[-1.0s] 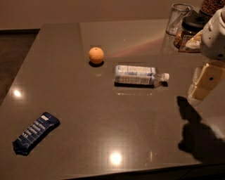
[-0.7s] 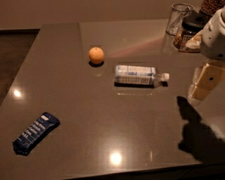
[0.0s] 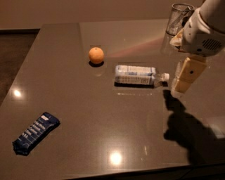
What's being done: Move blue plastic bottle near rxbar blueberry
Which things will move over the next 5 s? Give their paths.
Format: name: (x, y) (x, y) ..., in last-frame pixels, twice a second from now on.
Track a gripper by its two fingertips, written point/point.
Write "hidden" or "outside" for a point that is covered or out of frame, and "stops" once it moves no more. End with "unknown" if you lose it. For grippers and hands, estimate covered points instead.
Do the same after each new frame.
clear plastic bottle with blue and white label: (141, 75) (141, 75) (141, 75) (141, 75) (141, 75) (141, 76) (141, 77) (135, 79) (122, 82) (103, 93) (88, 103)
robot gripper: (176, 96)/(171, 43) (161, 92)/(156, 44) (150, 91)/(145, 47) (146, 93)/(141, 51) (146, 93)/(141, 56) (145, 91)/(142, 62) (145, 86)/(143, 70) (140, 88)/(138, 71) (128, 91)/(126, 74) (111, 101)/(108, 84) (98, 110)/(93, 92)

